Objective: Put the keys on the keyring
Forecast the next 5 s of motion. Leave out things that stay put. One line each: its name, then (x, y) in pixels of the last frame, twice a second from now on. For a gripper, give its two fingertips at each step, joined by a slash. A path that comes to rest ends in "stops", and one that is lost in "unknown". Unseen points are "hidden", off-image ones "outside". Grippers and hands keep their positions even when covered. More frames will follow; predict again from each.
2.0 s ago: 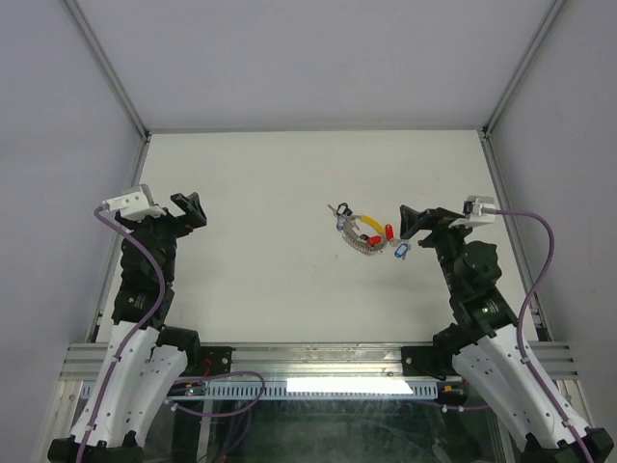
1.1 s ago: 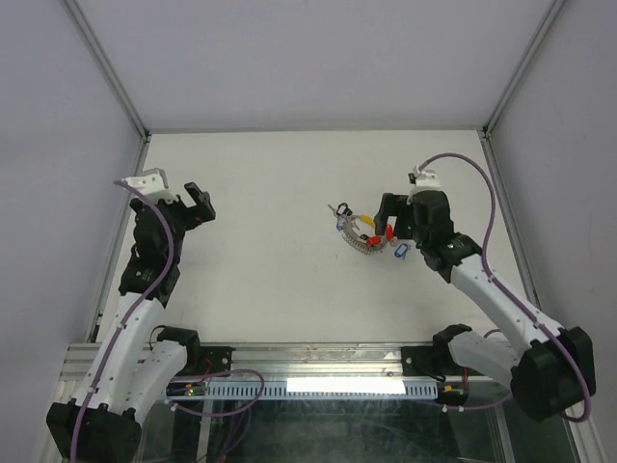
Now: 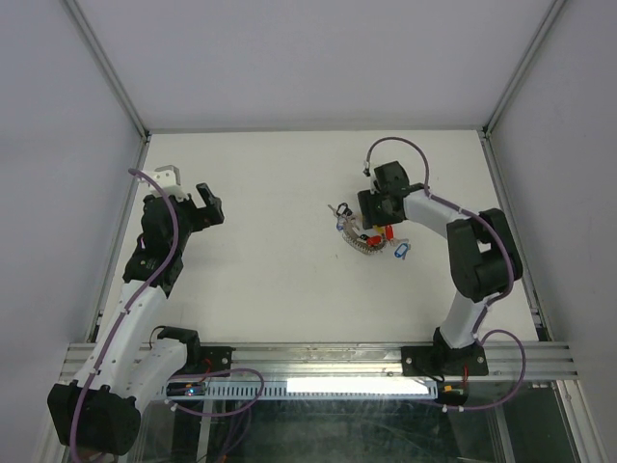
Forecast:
large metal keyring with tagged keys: (363, 232) (354, 234) (322, 254) (319, 259) (319, 259) (319, 259) (319, 259) (319, 261) (320, 265) (319, 270) (319, 274)
robot's left gripper: (183, 208)/(218, 200) (186, 208)/(220, 201) (193, 208)/(226, 203) (214, 208)/(246, 207) (271, 212)/(300, 220) (307, 202)/(328, 212) (318, 202)/(337, 213) (311, 216)/(329, 225) (301, 245)/(313, 251) (286, 275)/(301, 280) (300, 245)/(317, 259)
robot's right gripper: (365, 226)/(381, 223) (351, 227)/(364, 222) (324, 251)/(332, 242) (329, 238)/(343, 230) (354, 247)/(369, 245) (365, 263)/(381, 262) (367, 267)/(385, 265) (368, 266)/(386, 264) (368, 272)/(385, 270) stops

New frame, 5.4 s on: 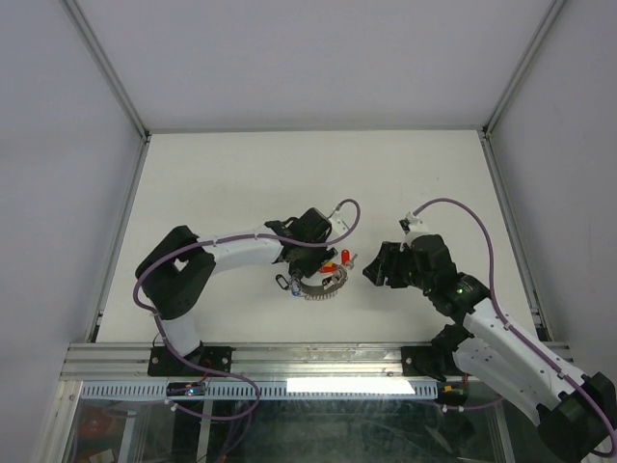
large metal keyring with tagged keys: (318, 278) (313, 276) (307, 275) (301, 271) (296, 260) (304, 263) hidden (302, 252) (313, 255) (314, 254) (320, 249)
robot's left gripper: (304, 258)/(314, 271) (306, 266)/(308, 268) (289, 271)/(292, 272) (289, 262)/(291, 263) (277, 250)/(280, 251) (282, 246)/(284, 247) (270, 240)/(272, 241) (286, 245)/(289, 246) (296, 247)/(298, 248) stops
robot's right gripper: (364, 271)/(380, 271) (363, 273)/(380, 273) (359, 272)/(375, 273) (352, 270)/(367, 271) (348, 262)/(361, 264) (349, 263)/(363, 264) (349, 263)/(363, 265) (343, 259)/(354, 258) (332, 256)/(344, 257) (323, 258)/(331, 260) (320, 253)/(320, 253)

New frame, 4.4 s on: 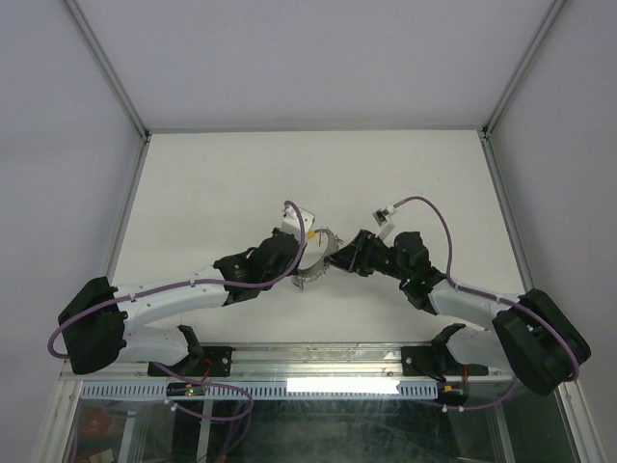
large metal keyring with tagged keys: (313, 255) (319, 250) (326, 243) (341, 251) (349, 258) (349, 265) (349, 265) (351, 264) (342, 259) stops
robot's left gripper: (297, 247)/(300, 249) (299, 246)/(301, 247) (298, 237)/(320, 250) (309, 227)/(331, 252) (324, 234)/(337, 259) (336, 238)/(344, 261) (345, 246)/(349, 260) (349, 255)/(349, 257) (338, 258)/(339, 260) (337, 244)/(337, 246) (335, 241)/(336, 243)
robot's right gripper: (324, 258)/(333, 260) (318, 252)/(320, 253) (330, 244)/(331, 243) (352, 244)/(353, 242) (353, 258)/(354, 256) (354, 262)/(355, 260) (354, 262)/(354, 260) (356, 263)/(357, 258) (365, 266)/(372, 245) (351, 251)/(362, 243) (347, 229)/(352, 230)

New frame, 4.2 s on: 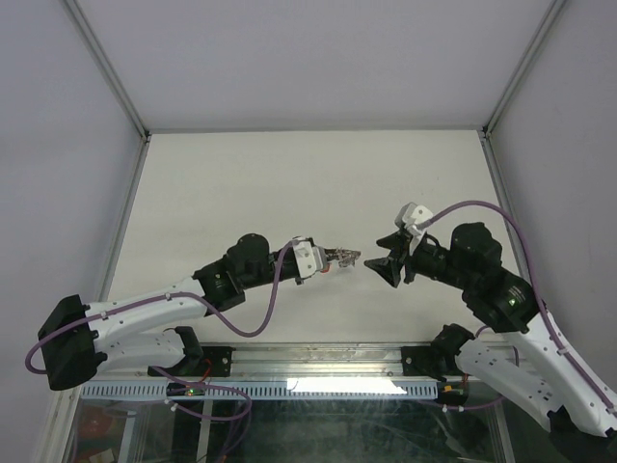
robot's left gripper: (337, 253)/(338, 255) (336, 243)/(337, 245) (335, 240)/(336, 242) (335, 240)/(336, 242) (336, 241)/(336, 243) (336, 241)/(336, 243) (336, 242)/(337, 244) (336, 243)/(337, 245) (335, 244)/(336, 246) (335, 243)/(336, 245) (332, 234)/(338, 248)
robot's right gripper: (364, 261)/(375, 243) (351, 243)/(356, 241) (345, 230)/(349, 231) (343, 232)/(347, 233) (342, 233)/(345, 234) (343, 232)/(347, 234) (342, 234)/(345, 235) (340, 236)/(343, 237) (338, 236)/(340, 237) stops

